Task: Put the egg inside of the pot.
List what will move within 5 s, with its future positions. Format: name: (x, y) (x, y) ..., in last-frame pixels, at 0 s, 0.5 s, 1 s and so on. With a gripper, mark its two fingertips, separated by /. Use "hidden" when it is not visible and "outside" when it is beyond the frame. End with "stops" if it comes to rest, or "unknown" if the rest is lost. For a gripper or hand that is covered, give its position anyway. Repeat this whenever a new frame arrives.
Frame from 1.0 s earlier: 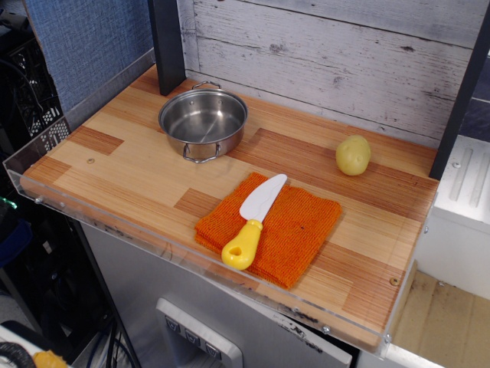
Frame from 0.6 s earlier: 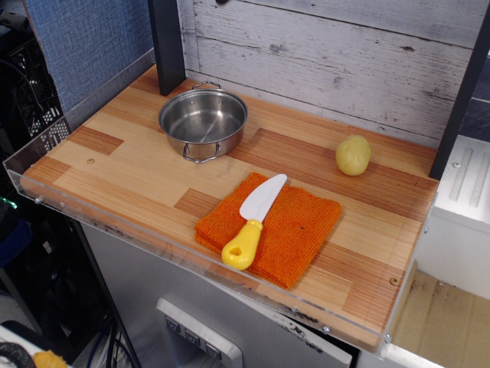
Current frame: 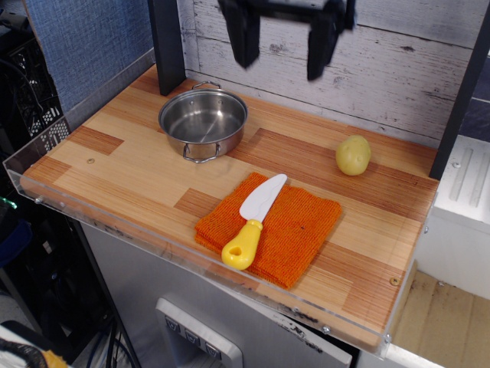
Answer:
yellow egg-shaped toy potato: (353, 155) (353, 155) (353, 155) (353, 155) (354, 156) (336, 151) (285, 81) (175, 38) (124, 54) (142, 86) (175, 99)
black robot gripper: (246, 66)/(313, 79) (280, 117)/(343, 129) (302, 141)/(360, 154) (321, 150)/(375, 161) (328, 171)/(371, 182) (311, 167)/(354, 177) (260, 99)/(309, 109) (153, 59)/(201, 66) (105, 74)/(146, 81) (124, 106)/(162, 110) (157, 115)/(191, 121)

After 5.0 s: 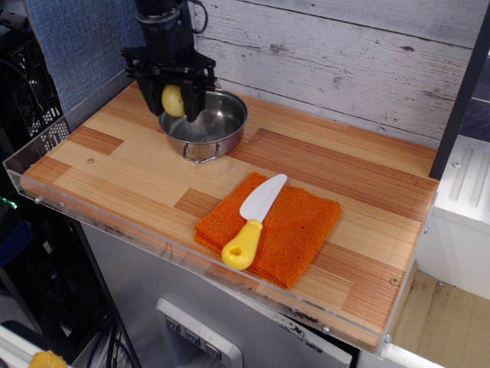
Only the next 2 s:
yellow egg-shaped toy potato: (175, 99) (183, 109) (192, 119) (201, 128) (210, 133)
black robot gripper: (157, 115)/(191, 121) (158, 101)/(200, 111) (158, 87)/(210, 101) (159, 73)/(219, 90) (165, 69)/(226, 85)

